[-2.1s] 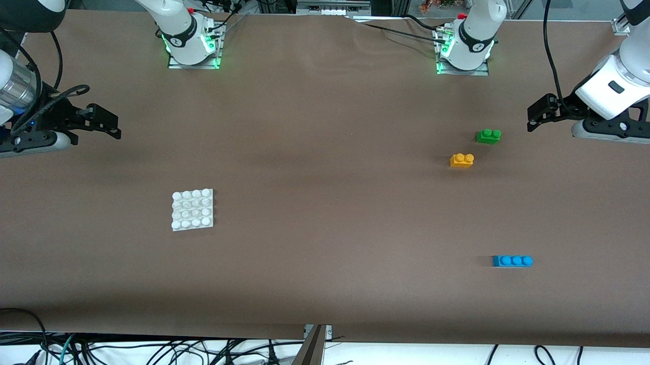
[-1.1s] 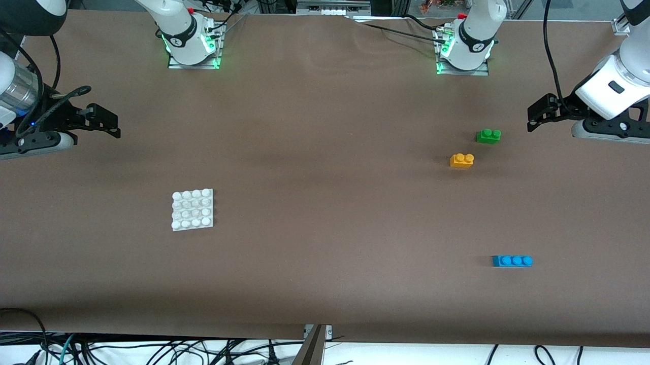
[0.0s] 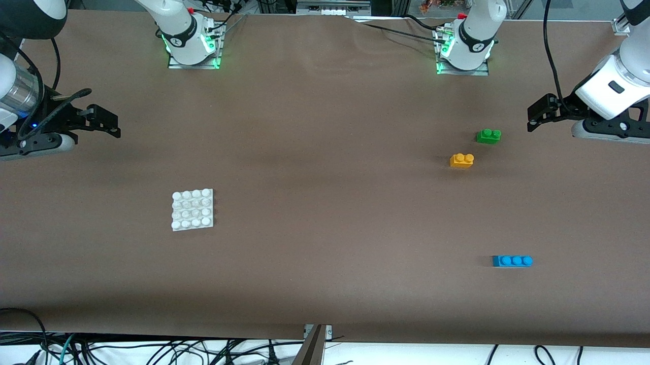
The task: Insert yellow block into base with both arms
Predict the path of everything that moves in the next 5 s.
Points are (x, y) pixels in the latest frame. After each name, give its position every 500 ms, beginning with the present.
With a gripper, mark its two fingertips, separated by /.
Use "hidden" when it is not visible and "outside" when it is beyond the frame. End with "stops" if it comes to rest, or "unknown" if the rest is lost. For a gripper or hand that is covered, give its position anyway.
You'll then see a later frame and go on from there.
robot's right gripper: (79, 140)/(117, 134) (79, 141)/(117, 135) (79, 141)/(117, 135) (91, 150)/(127, 145) (116, 174)/(148, 170) (138, 197)/(166, 195) (152, 203)/(178, 202) (160, 207)/(185, 207) (163, 209)/(187, 209) stops

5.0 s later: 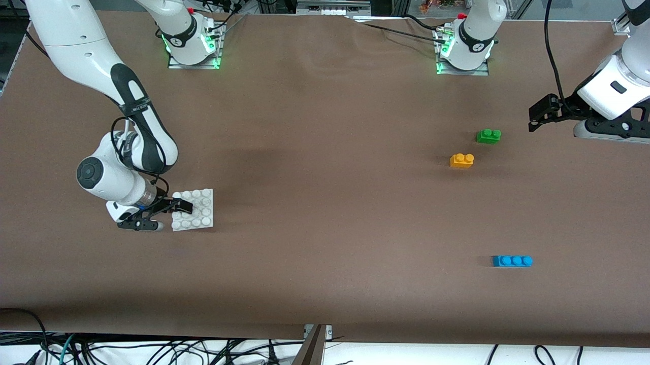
white studded base: (193, 210) (194, 210) (209, 210) (240, 209) (285, 201) (325, 190) (344, 182) stops
robot's left gripper: (530, 129)/(571, 133) (531, 129)/(571, 133) (531, 129)/(571, 133) (531, 129)/(571, 133) (530, 129)/(571, 133) (530, 129)/(571, 133) (530, 129)/(571, 133) (531, 129)/(571, 133) (531, 129)/(571, 133) (530, 129)/(571, 133) (514, 141)/(551, 145)
robot's right gripper: (167, 210)/(190, 211) (174, 211)/(191, 212) (187, 212)/(204, 212) (219, 211)/(237, 211) (265, 202)/(283, 203) (307, 188)/(324, 188) (328, 178)/(346, 177) (328, 179)/(347, 177) (326, 181)/(352, 179) (281, 184)/(313, 185) (181, 170)/(218, 170)

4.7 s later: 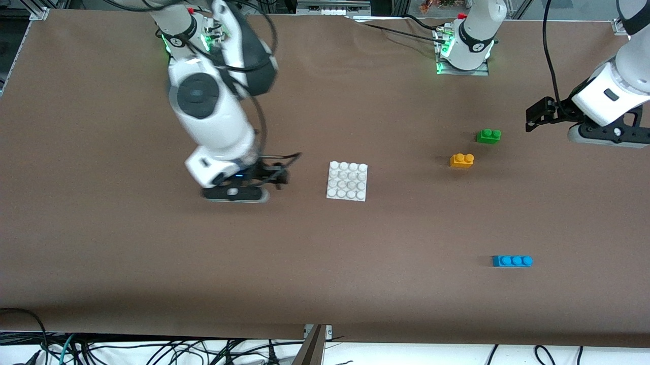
yellow block: (462, 160) (462, 160) (462, 160) (462, 160) (462, 160) (462, 160) (457, 161) (449, 161) hidden hidden hidden
robot's left gripper: (527, 129)/(567, 133) (499, 154)/(535, 158) (466, 162)/(495, 166) (454, 165)/(480, 168) (451, 164)/(476, 166) (449, 161)/(471, 163) (452, 164)/(470, 166) (433, 161)/(454, 163) (378, 163)/(399, 166) (342, 166)/(362, 167) (337, 171)/(355, 171)
robot's right gripper: (244, 184)/(278, 185) (164, 157)/(200, 158) (108, 128)/(145, 130) (87, 118)/(125, 121) (82, 119)/(121, 120) (81, 118)/(121, 118) (88, 125)/(127, 125) stops

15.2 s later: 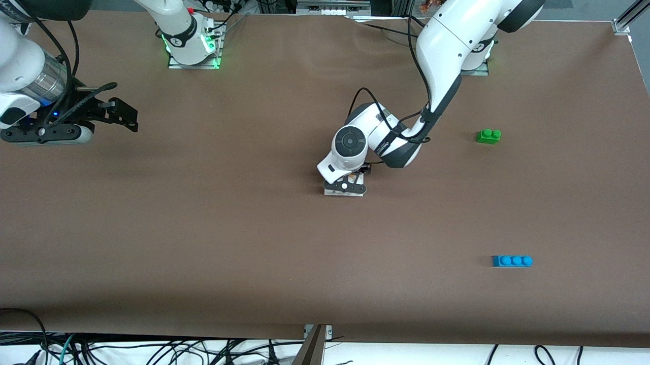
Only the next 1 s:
robot's left gripper: (333, 166)/(359, 170) (329, 157)/(356, 160) (353, 160)/(384, 160)

